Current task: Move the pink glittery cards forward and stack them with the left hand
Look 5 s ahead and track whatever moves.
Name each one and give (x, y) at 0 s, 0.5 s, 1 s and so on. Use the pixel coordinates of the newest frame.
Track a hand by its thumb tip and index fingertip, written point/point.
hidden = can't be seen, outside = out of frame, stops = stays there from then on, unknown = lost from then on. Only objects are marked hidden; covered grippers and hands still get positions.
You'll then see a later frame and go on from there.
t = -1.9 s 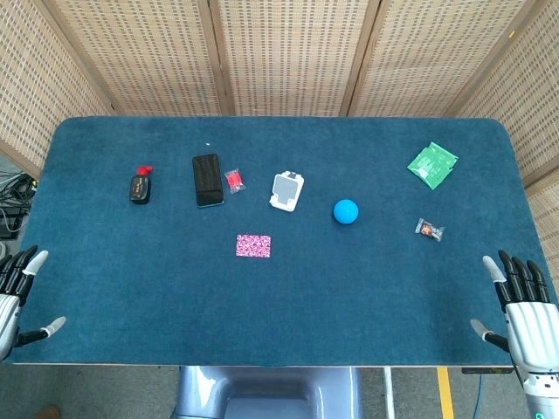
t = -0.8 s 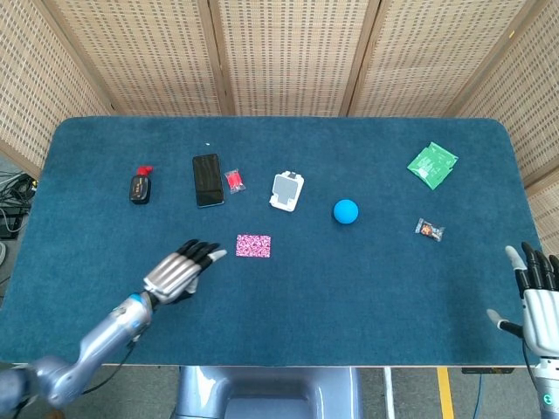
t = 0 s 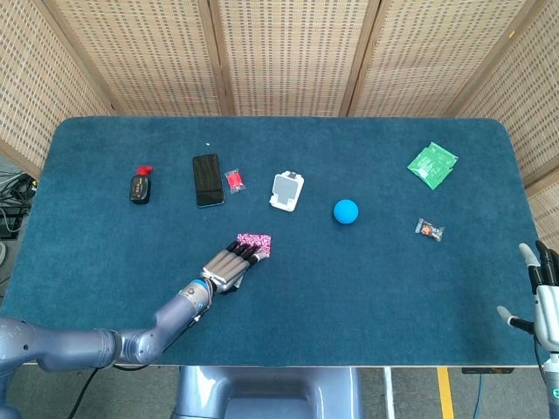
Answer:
pink glittery card: (253, 245) (212, 233) (186, 229) (176, 227) stops
pink glittery card: (253, 246) (242, 242) (242, 242) (242, 242) (239, 248) (223, 264) (215, 269) stops
left hand: (238, 284)/(266, 255) (200, 272)/(223, 244) (190, 261)/(215, 229) (216, 265)/(240, 233) (230, 280)/(256, 251) (214, 293)/(242, 264) (221, 284)/(244, 243) (235, 270)/(250, 230) (246, 262)/(256, 229) stops

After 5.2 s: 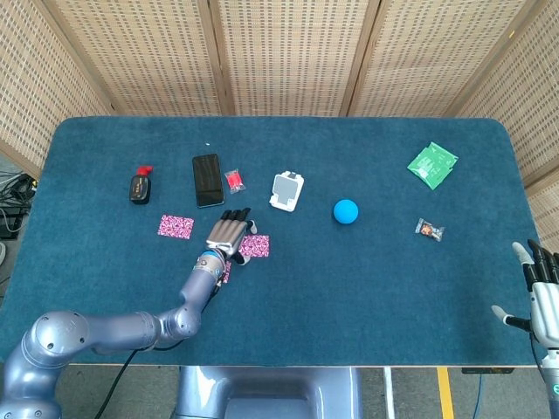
pink glittery card: (252, 246) (252, 245) (252, 245) (252, 245) (252, 245) (251, 243) (243, 243) (226, 253) (212, 266) stops
left hand: (248, 259)/(255, 232) (248, 258)/(254, 232) (248, 258)/(254, 233) (247, 258)/(253, 234) (247, 258)/(253, 234) (246, 255)/(252, 232) (239, 254)/(244, 232) (221, 265)/(227, 241) (206, 278)/(212, 254) stops

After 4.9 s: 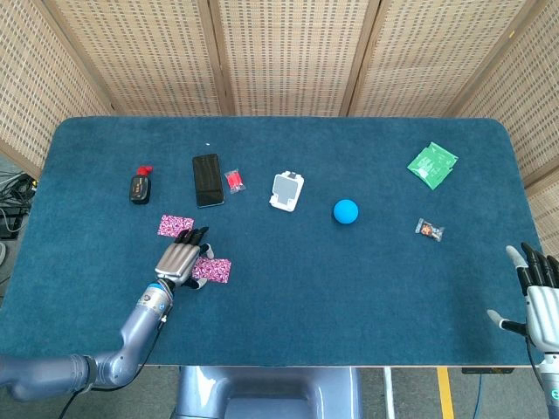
left hand: (205, 281)/(211, 258) (204, 281)/(211, 256) (203, 274)/(211, 245) (178, 244)/(184, 214) (172, 240)/(177, 211) (176, 241)/(181, 214) (175, 240)/(181, 216) (175, 239)/(181, 216) (176, 239)/(181, 216) (177, 240)/(181, 217) (180, 240)/(185, 218)

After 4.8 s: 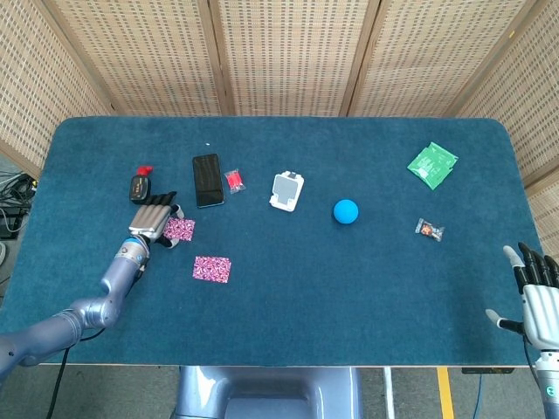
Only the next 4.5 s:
pink glittery card: (178, 229) (185, 229) (198, 240) (205, 259) (211, 266) stops
left hand: (177, 240)/(183, 218) (184, 240)/(190, 218) (196, 252)/(203, 228) (202, 271)/(209, 247) (208, 278)/(213, 253) (212, 280)/(216, 256) (212, 280)/(216, 256) (210, 280)/(215, 255) (209, 283)/(216, 253) (194, 263)/(197, 208)

